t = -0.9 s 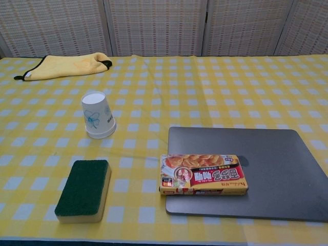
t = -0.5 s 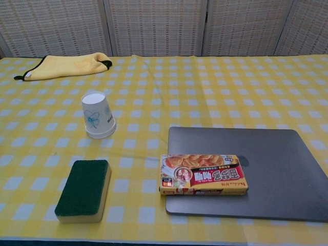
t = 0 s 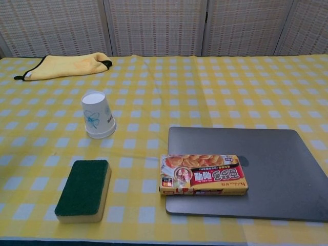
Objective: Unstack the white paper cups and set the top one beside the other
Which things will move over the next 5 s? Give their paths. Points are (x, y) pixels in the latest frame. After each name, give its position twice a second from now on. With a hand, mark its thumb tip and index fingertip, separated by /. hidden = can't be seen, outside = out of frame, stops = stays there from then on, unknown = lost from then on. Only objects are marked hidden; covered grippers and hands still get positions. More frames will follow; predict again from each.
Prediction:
white paper cup with blue flower: (97, 113) (97, 113) (97, 113) (97, 113) (97, 113) (97, 113) (97, 114) (97, 113) (97, 104) (94, 86) (77, 73)
five-fingered robot hand: outside (27, 97)/(67, 58) (54, 105)/(86, 76) (68, 110)/(98, 84) (79, 111)/(107, 87) (82, 112)/(106, 92) (83, 111)/(102, 95) (85, 108)/(102, 94) (84, 99)/(102, 85) (80, 81)/(98, 66) (60, 68)/(79, 51)

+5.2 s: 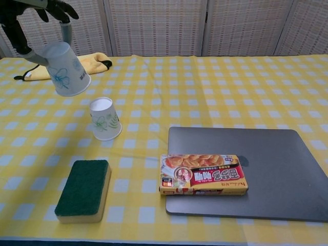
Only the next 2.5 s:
white paper cup with blue flower: (67, 69) (42, 93) (45, 114) (51, 119) stops
five-fingered robot hand: (48, 64)/(68, 46) (24, 89)/(41, 72) (28, 110)/(45, 94) (36, 116)/(51, 101) (36, 114)/(65, 77) outside

